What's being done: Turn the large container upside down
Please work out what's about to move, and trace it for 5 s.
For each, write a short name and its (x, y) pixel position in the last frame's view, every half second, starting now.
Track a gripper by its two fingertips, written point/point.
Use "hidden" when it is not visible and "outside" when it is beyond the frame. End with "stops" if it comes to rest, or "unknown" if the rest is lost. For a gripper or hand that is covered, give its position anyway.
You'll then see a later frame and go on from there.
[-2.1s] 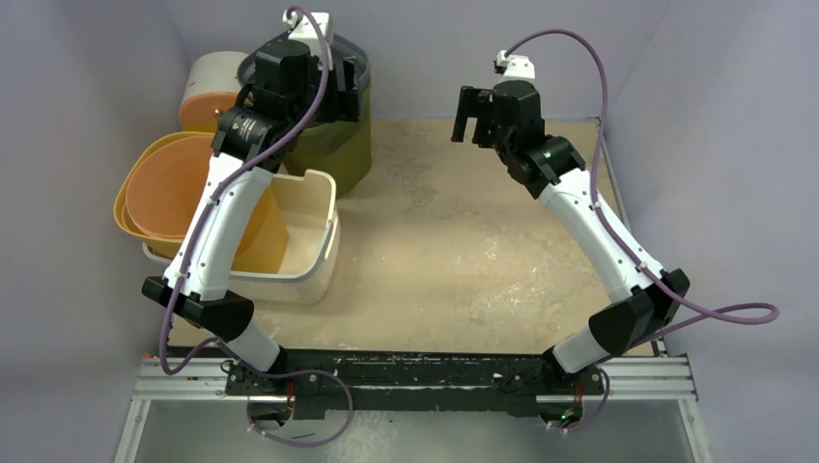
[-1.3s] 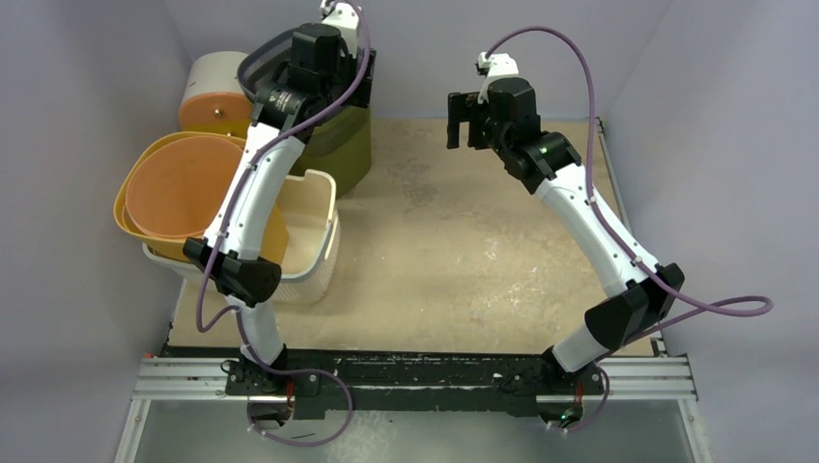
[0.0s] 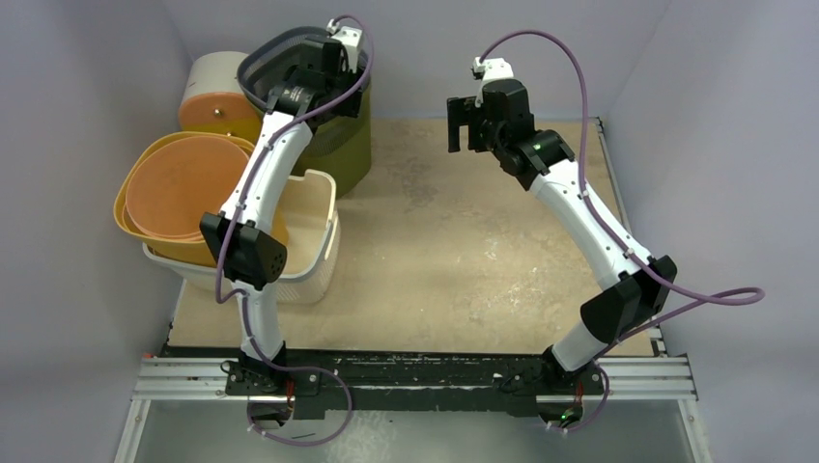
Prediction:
grey mesh bin: (311, 100) (311, 100) (311, 100) (303, 105) (294, 113) (315, 117) (337, 115) (321, 93) (277, 61) (321, 55) (414, 59)
olive green mesh bin: (316, 124) (316, 124) (316, 124) (308, 129) (304, 138) (332, 142) (355, 145) (346, 144) (335, 134) stops
robot's left gripper: (337, 100)/(357, 104) (342, 99)/(357, 103) (339, 91)/(355, 94) (347, 91)/(349, 91) (340, 89)/(342, 90) (363, 79)/(365, 79) (374, 80)/(376, 80) (386, 75)/(388, 75) (330, 11)/(333, 12) outside (417, 2)/(419, 3)
robot's right gripper: (452, 133)/(494, 127) (457, 132)/(499, 126) (456, 133)/(498, 127) (456, 136)/(498, 131) (454, 139)/(495, 134) (456, 142)/(496, 138) (457, 140)/(497, 137) (458, 138)/(498, 135) (499, 108)/(539, 116) (549, 67)/(589, 84) (568, 65)/(607, 85)

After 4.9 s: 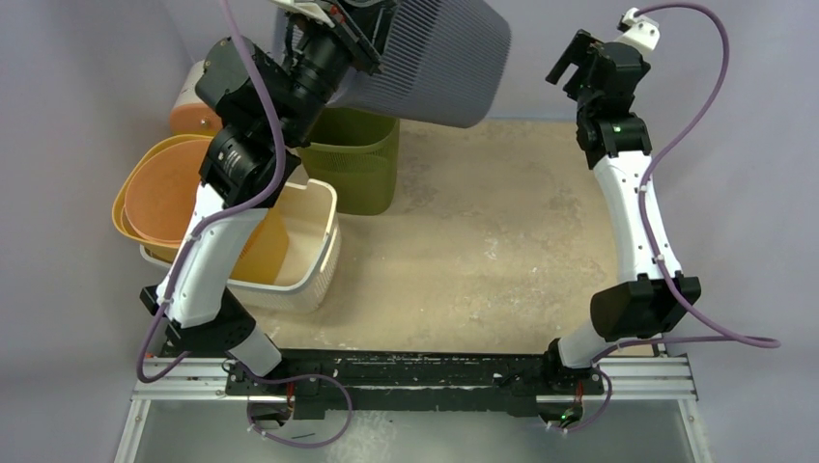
grey mesh bin: (390, 49) (442, 106) (445, 180) (453, 189) (452, 194) (452, 194) (452, 194) (454, 193) (473, 190) (515, 164) (499, 121)
robot's left gripper: outside (467, 70)/(469, 71) (494, 164)/(496, 166) (489, 168)/(509, 184) (432, 106)/(466, 119) (314, 109)/(354, 106) (312, 122)/(351, 118) (278, 125)/(316, 119) (276, 128)/(315, 123) (278, 120)/(317, 116) (300, 118)/(340, 116)
robot's right gripper: (563, 62)/(603, 81) (592, 70)/(631, 92) (602, 84)/(641, 107) (593, 100)/(633, 121) (573, 81)/(612, 94) (407, 138)/(440, 125) (376, 193)/(404, 178) (382, 199)/(396, 193) (417, 176)/(419, 175) (507, 121)/(508, 122) (525, 102)/(525, 103)

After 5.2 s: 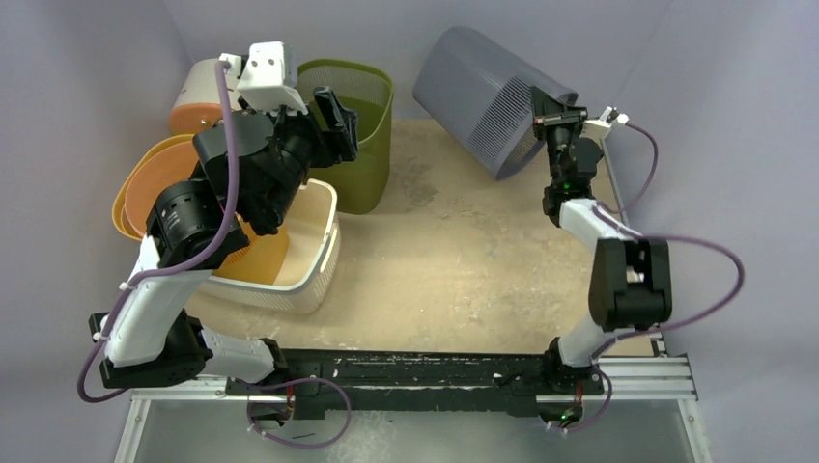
grey mesh bin: (493, 102) (480, 114) (511, 119) (523, 128) (521, 142) (520, 154) (526, 160) stops
robot's left gripper: (313, 112)/(354, 111) (341, 114)/(383, 116) (358, 116)/(399, 120) (391, 136)/(430, 144) (400, 150)/(436, 160) (400, 162)/(436, 172) (397, 165)/(433, 175) (398, 162)/(434, 172) (394, 158)/(430, 169) (373, 127)/(413, 133) (365, 121)/(405, 124)
robot's right gripper: (531, 88)/(531, 89) (529, 109)/(528, 110) (571, 148)/(565, 153) (573, 177)/(565, 185) (555, 204)/(549, 214) (549, 216)/(543, 228) (550, 222)/(543, 236) (601, 127)/(601, 141) (553, 57)/(579, 71) (436, 96)/(469, 95) (425, 157)/(457, 155)

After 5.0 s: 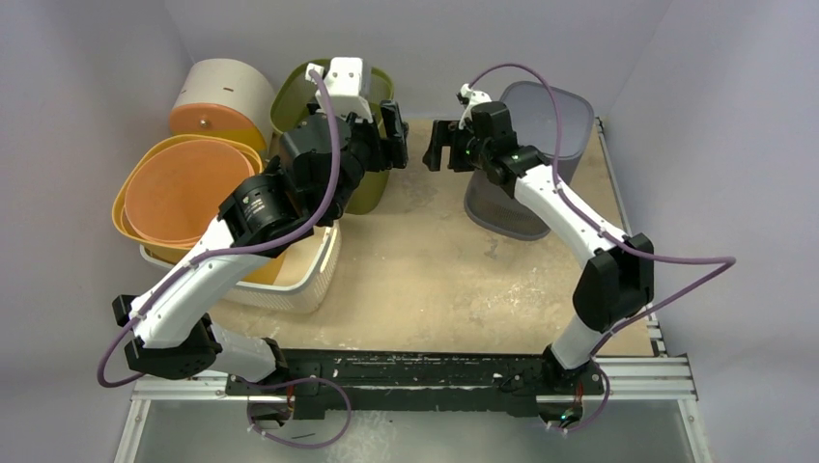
grey mesh bin: (529, 160) (566, 155) (602, 152) (614, 154) stops
olive green mesh bin: (333, 133) (333, 133) (333, 133) (333, 133) (333, 133) (333, 133) (335, 136) (342, 140) (371, 144) (408, 156) (419, 161)
robot's left gripper: (364, 121)/(405, 124) (368, 122)/(408, 125) (376, 128)/(416, 132) (379, 129)/(418, 135) (366, 119)/(408, 122) (362, 112)/(405, 116) (361, 119)/(403, 124) (344, 124)/(386, 128) (326, 124)/(369, 126) (327, 125)/(370, 128) (335, 124)/(378, 128)
robot's right gripper: (426, 159)/(458, 157) (477, 160)/(511, 159) (509, 154)/(546, 155) (523, 158)/(561, 161) (447, 111)/(485, 107) (381, 104)/(409, 105) (378, 110)/(397, 112) (391, 108)/(397, 108) (424, 108)/(424, 108) (461, 105)/(462, 105) (459, 114)/(486, 113)

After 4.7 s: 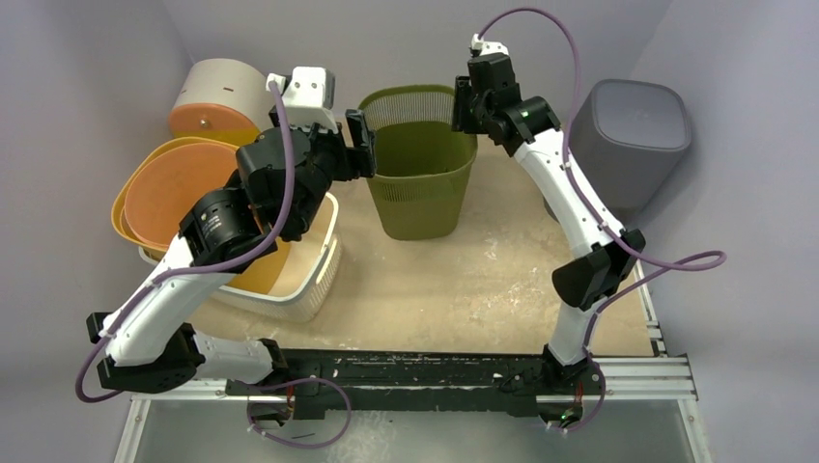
olive green mesh bin: (418, 160) (420, 161) (420, 161) (420, 161) (404, 151) (379, 134) (351, 137) (359, 141) (398, 128) (413, 121) (405, 120)
robot's left gripper: (330, 127)/(373, 130) (340, 103)/(385, 105) (350, 100)/(398, 110) (336, 109)/(384, 118) (330, 112)/(378, 120) (319, 106)/(368, 112) (316, 103)/(365, 108) (325, 107)/(374, 114) (351, 112)/(399, 122) (372, 118)/(419, 129) (384, 119)/(430, 132)
robot's right gripper: (455, 119)/(474, 119) (445, 102)/(473, 97) (359, 161)/(379, 147) (357, 167)/(374, 154) (371, 164)/(372, 163) (414, 93)/(415, 94) (384, 104)/(385, 105) (416, 129)/(416, 130) (466, 136)/(464, 138) (473, 150)/(471, 152) (467, 147)/(465, 150)

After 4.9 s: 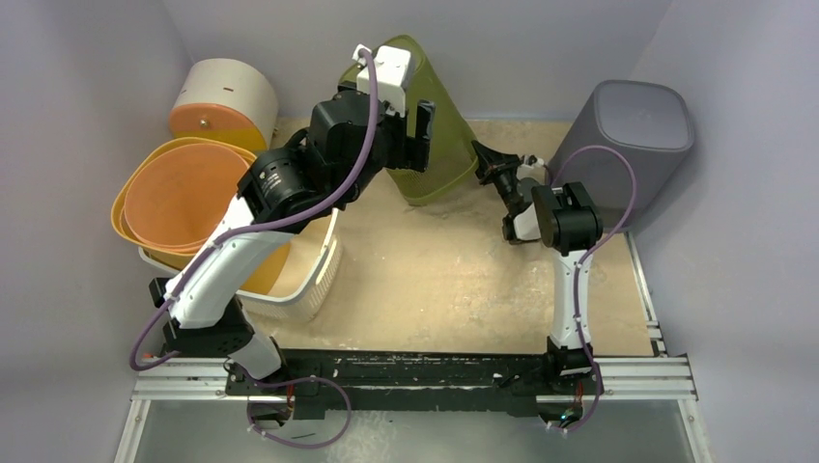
olive green mesh bin: (408, 120) (384, 120) (379, 120) (388, 118) (403, 123) (411, 125) (412, 124) (412, 124) (413, 123) (429, 117) (491, 110)
robot's left gripper: (384, 120)/(430, 132) (390, 118)/(436, 131) (394, 119)/(439, 133) (399, 120)/(443, 134) (401, 116)/(443, 130) (403, 127)/(443, 140) (384, 122)/(425, 128) (343, 110)/(379, 102) (371, 110)/(402, 98) (393, 105)/(421, 94) (470, 103)/(493, 95)
robot's right gripper: (468, 147)/(467, 150) (446, 141)/(444, 143) (442, 139)/(440, 141) (454, 140)/(453, 143) (457, 151)/(458, 155) (462, 153)/(464, 158) (471, 105)/(482, 113) (488, 58)/(523, 65) (520, 58)/(566, 57) (531, 69)/(579, 69) (541, 67)/(590, 69)

